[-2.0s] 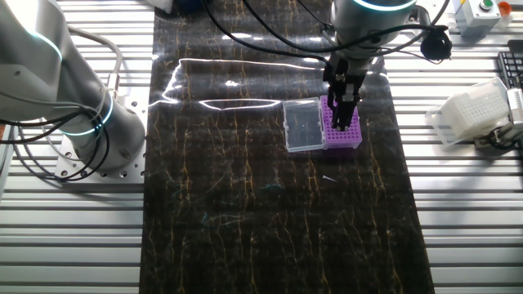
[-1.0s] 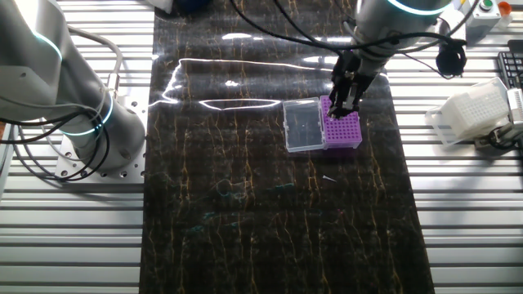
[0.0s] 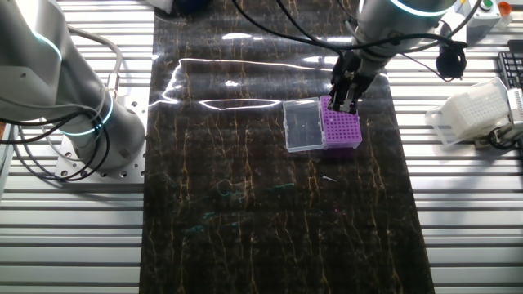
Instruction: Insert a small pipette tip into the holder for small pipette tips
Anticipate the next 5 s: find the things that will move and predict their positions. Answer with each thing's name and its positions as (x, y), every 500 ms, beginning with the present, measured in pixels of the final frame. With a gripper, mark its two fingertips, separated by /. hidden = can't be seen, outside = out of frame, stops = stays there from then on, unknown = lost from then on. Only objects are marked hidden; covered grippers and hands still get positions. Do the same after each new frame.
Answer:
gripper: (332, 108)/(332, 108) (332, 108)/(332, 108) (330, 110)/(330, 110) (325, 116)/(325, 116) (321, 125)/(321, 125) (325, 139)/(325, 139) (326, 152)/(326, 152) (331, 162)/(331, 162) (334, 168)/(334, 168) (336, 171)/(336, 171) (336, 173)/(336, 173)

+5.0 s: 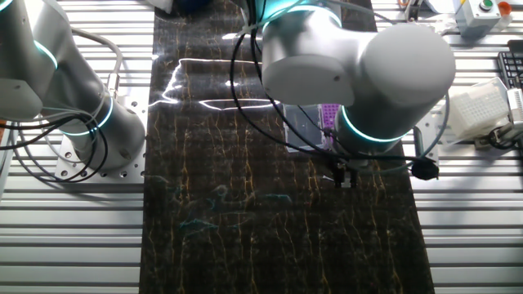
gripper: (336, 173)/(336, 173) (335, 173)/(335, 173) (335, 172)/(335, 172) (329, 173)/(329, 173) (329, 173)/(329, 173) (329, 174)/(329, 174) (328, 170)/(329, 178) stops

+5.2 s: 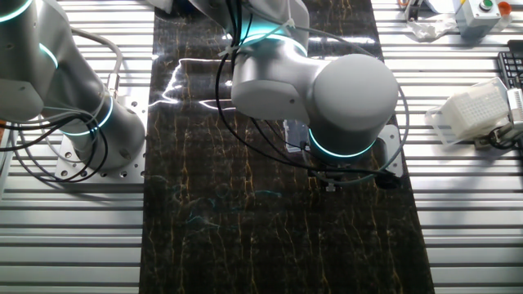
gripper: (326, 173)/(326, 181) (325, 174)/(326, 182) (324, 178)/(325, 181) (324, 180)/(324, 181) (326, 177)/(326, 178) (327, 170)/(327, 172) (330, 166)/(330, 167) (333, 160)/(333, 161) (338, 147)/(339, 148) (342, 140)/(343, 141) (343, 135)/(344, 136)

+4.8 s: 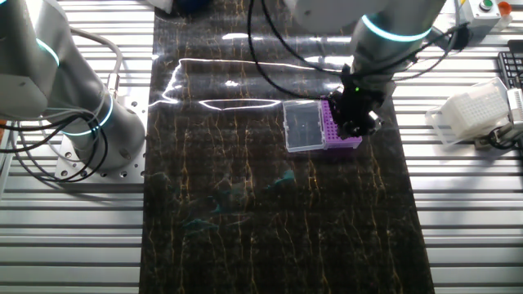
small clear pipette tip: hidden hidden hidden (333, 134) (331, 134) (329, 135) (323, 135) (321, 135) (323, 135) (326, 136) (331, 135)
gripper: (343, 136)/(344, 137) (342, 135)/(343, 136) (338, 135)/(339, 135) (333, 133)/(334, 133) (330, 134)/(331, 134) (330, 134)/(331, 134) (321, 135)/(322, 135) (323, 133)/(324, 133) (323, 133)/(324, 134) (328, 136)/(329, 136) (333, 134)/(334, 134)

